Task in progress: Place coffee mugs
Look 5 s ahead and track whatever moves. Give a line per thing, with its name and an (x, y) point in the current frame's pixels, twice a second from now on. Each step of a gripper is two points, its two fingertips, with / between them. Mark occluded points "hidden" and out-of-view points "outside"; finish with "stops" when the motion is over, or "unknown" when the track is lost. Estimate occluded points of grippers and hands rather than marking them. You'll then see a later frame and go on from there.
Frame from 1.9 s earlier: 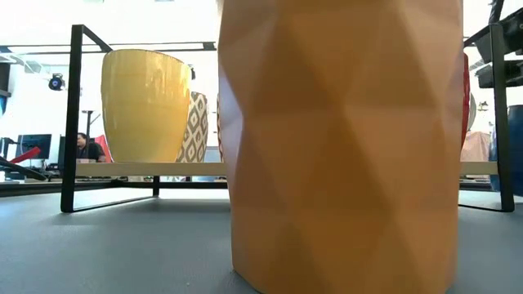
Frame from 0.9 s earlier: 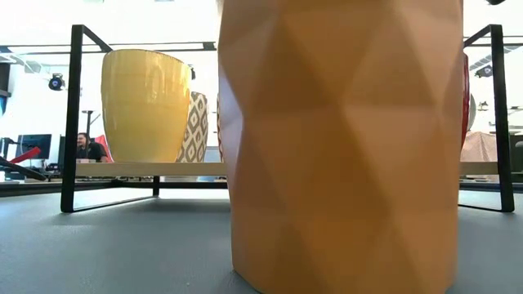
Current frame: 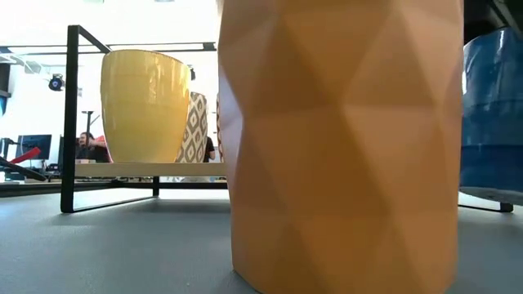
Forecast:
orange faceted mug: (342, 135) (342, 135) (342, 135) (342, 135) (336, 135) (331, 135) stops
blue mug with white handle: (508, 117) (507, 129) (503, 136) (503, 136) hidden hidden hidden hidden hidden hidden hidden
robot's right gripper: outside outside outside outside outside outside (325, 20)/(325, 21) (321, 35)/(321, 36) (324, 59)/(324, 59) (325, 68)/(325, 68) (330, 60)/(328, 66)

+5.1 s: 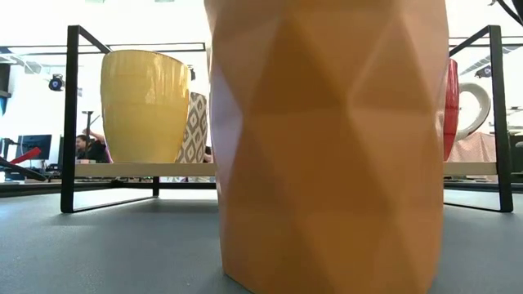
orange faceted mug: (328, 135) (328, 135) (328, 135) (328, 135) (328, 135) (328, 135) (328, 135) (306, 115) (269, 81) (232, 48) (208, 90)
robot's left gripper: outside outside outside outside (268, 18)/outside (255, 28)/(267, 4) (251, 50)/(264, 28) (250, 51)/(263, 27) (249, 79)/(256, 67) (238, 13)/(238, 12) (239, 47)/(239, 46)
robot's right gripper: (331, 47)/(329, 55) outside outside outside (511, 18)/(489, 35) outside/(502, 60) outside/(504, 53) outside/(502, 53) outside/(503, 53) stops

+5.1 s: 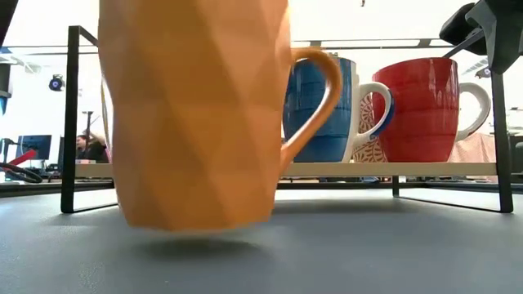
orange faceted mug: (204, 102) (262, 125) (226, 132) (226, 132) (226, 132) (230, 131) (249, 131) (249, 135) (249, 139) (222, 136) (219, 121)
robot's left gripper: (240, 64)/(239, 63) (272, 60)/(269, 46) (215, 77)/(218, 63) (139, 38)/(151, 21) (139, 44)/(158, 32) (153, 72)/(158, 69) (223, 84)/(223, 84) (239, 98)/(239, 94) (207, 71)/(213, 59) (205, 106)/(207, 100) (234, 75)/(234, 74)

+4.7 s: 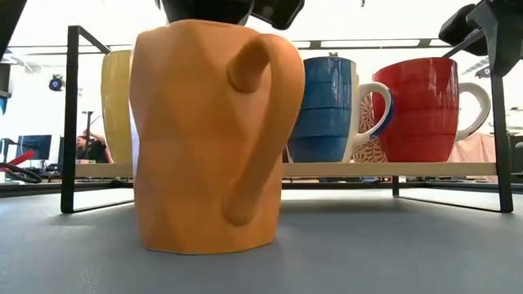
orange faceted mug: (212, 135) (224, 111) (234, 91) (236, 90) (241, 97) (240, 105) (239, 111) stops
robot's left gripper: (208, 105)/(208, 104) (231, 70)/(231, 69) (242, 85)/(242, 85) (249, 67)/(249, 67) (245, 82)/(245, 82) (247, 91)/(246, 90) (243, 71)/(243, 69) outside outside outside (113, 22)/(111, 18)
robot's right gripper: outside/(504, 57) outside/(503, 57) outside/(503, 57) outside/(503, 57) outside/(503, 57) outside/(503, 57) outside/(503, 57) (471, 18)/(452, 31) outside outside outside

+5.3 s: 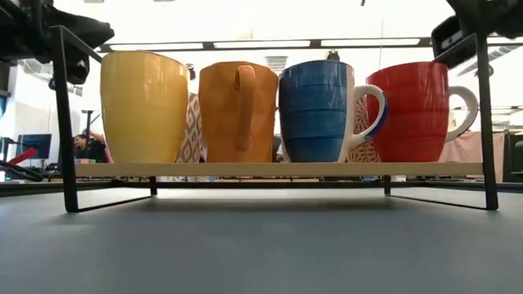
robot's right gripper: outside (477, 0)/(454, 18) (478, 1)/(454, 19) outside outside outside outside stops

